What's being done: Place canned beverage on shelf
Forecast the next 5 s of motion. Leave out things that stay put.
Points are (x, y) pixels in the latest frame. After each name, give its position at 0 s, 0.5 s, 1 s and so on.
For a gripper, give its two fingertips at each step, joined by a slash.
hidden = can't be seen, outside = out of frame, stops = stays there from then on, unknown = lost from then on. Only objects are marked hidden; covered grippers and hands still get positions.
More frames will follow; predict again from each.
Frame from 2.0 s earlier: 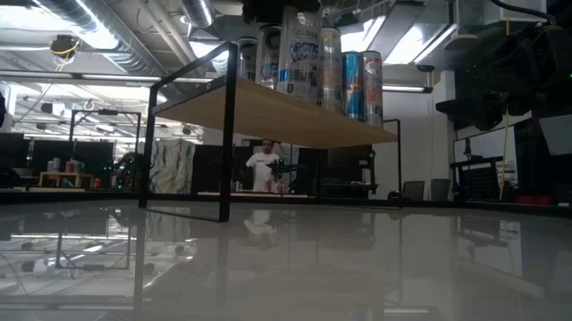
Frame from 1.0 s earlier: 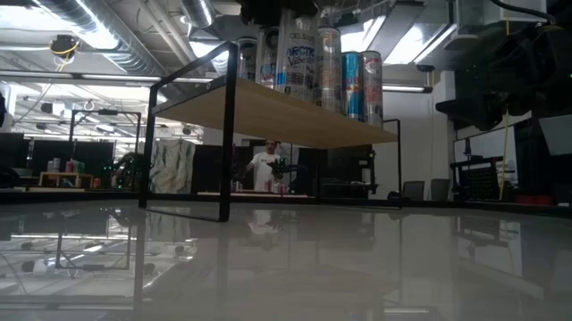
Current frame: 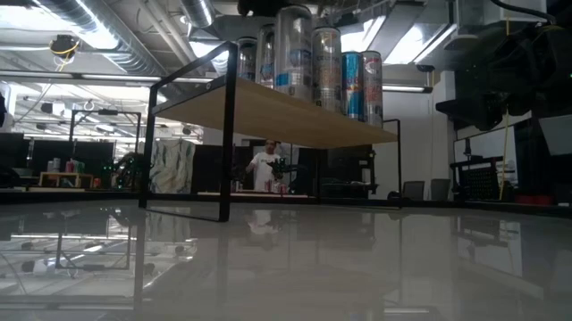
robot's left gripper: (303, 16)/outside outside outside (268, 31)/(281, 15) (268, 49)/(296, 32) (275, 54)/(304, 36) (281, 60)/(312, 43) (276, 61)/(307, 46) (277, 54)/(309, 37) (283, 15)/outside outside

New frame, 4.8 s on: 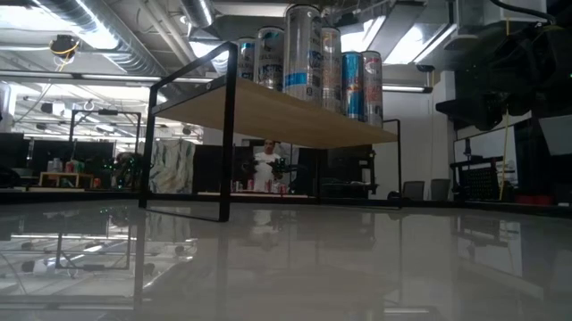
silver and blue Celsius can: (302, 54) (302, 54) (302, 54) (302, 54) (302, 54) (301, 52) (293, 47) (282, 44) (279, 44) stops
robot's left gripper: outside outside (308, 9)/outside (302, 27)/(323, 15) (302, 29)/(321, 18) (307, 28)/(320, 19) (299, 16)/(304, 3) (292, 14)/outside (293, 7)/outside (294, 13)/outside (293, 12)/outside

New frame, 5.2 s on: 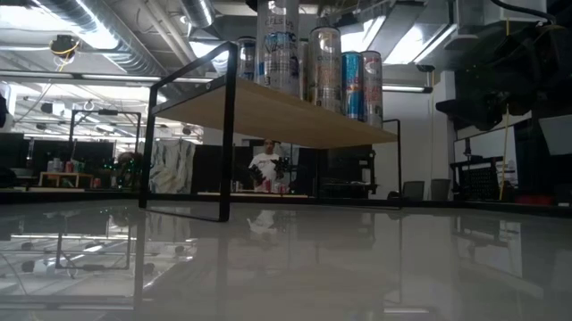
robot's left gripper: (293, 8)/outside (292, 12)/outside (292, 18)/outside outside outside outside (251, 24)/(284, 7) (233, 39)/(271, 26) (241, 47)/(267, 39) (250, 59)/(273, 55) (254, 67)/(276, 63)

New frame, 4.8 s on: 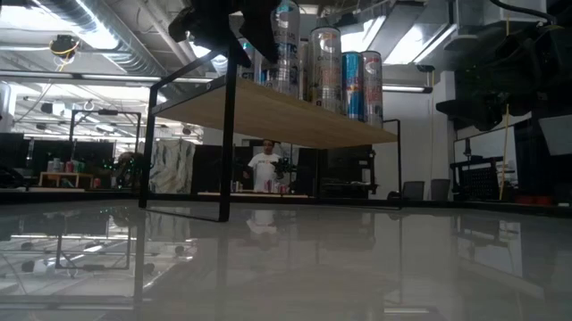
silver and blue Celsius can: (279, 50) (282, 53) (285, 54) (287, 55) (289, 56) (291, 56) (293, 57) (296, 59) stops
robot's left gripper: (251, 64)/(274, 60) (260, 70)/(282, 66) (246, 72)/(267, 71) (245, 79)/(266, 79) (247, 82)/(269, 82) (245, 80)/(267, 81) (251, 79)/(273, 76) (263, 81)/(285, 78) (262, 71)/(285, 67) (269, 18)/(282, 12) outside

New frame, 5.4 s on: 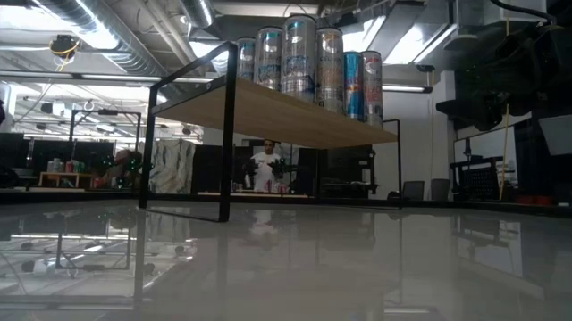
robot's left gripper: outside outside (146, 21)/(146, 21) (151, 49)/(151, 49) (145, 64)/(145, 64) (146, 82)/(146, 82) stops

